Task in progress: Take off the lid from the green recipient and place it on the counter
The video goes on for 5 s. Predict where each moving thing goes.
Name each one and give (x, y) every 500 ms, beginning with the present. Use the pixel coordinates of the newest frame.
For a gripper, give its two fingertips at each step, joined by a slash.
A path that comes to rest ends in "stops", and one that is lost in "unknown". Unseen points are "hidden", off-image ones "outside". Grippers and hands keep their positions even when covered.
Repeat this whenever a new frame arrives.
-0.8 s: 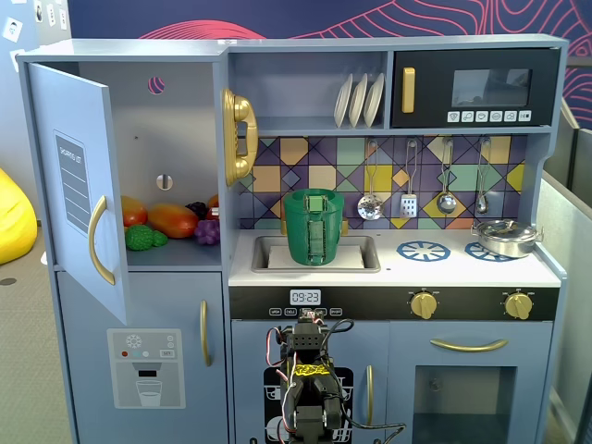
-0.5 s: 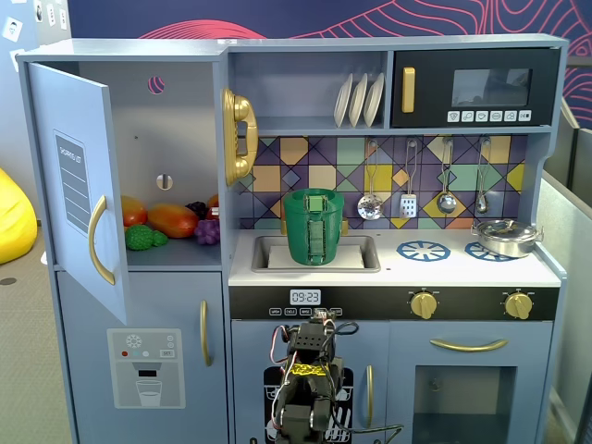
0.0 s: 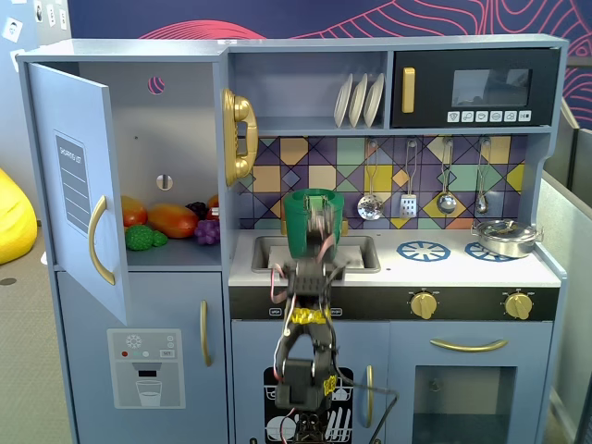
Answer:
green plastic lid: (314, 201) (314, 201) (314, 201) (314, 201) (313, 200) (320, 191) (363, 184) (413, 207) (420, 241) (420, 256) (419, 258)
black robot gripper: (313, 244)/(324, 244) (307, 216)/(326, 216) (305, 203)/(329, 203) (306, 202)/(329, 202) (306, 201)/(325, 200) (312, 193)/(329, 191) (349, 186)/(366, 186) (394, 208)/(410, 209) (403, 241)/(419, 244) (403, 257)/(420, 260) (401, 257)/(423, 262)

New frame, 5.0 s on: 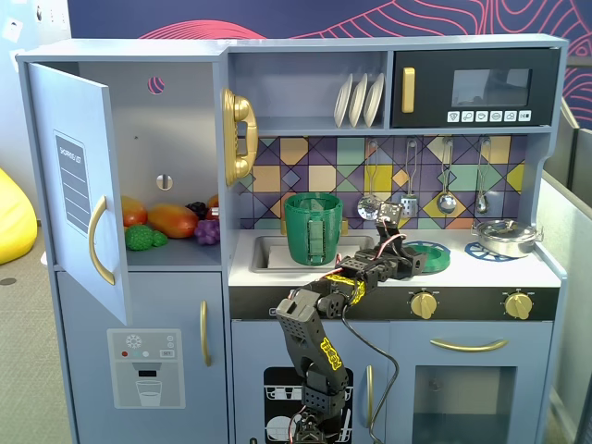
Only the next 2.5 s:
black robot gripper: (401, 257)/(423, 262) (361, 249)/(379, 253) (329, 280)/(344, 283) (313, 320)/(323, 320) (309, 331)/(317, 331) (308, 331)/(316, 331)

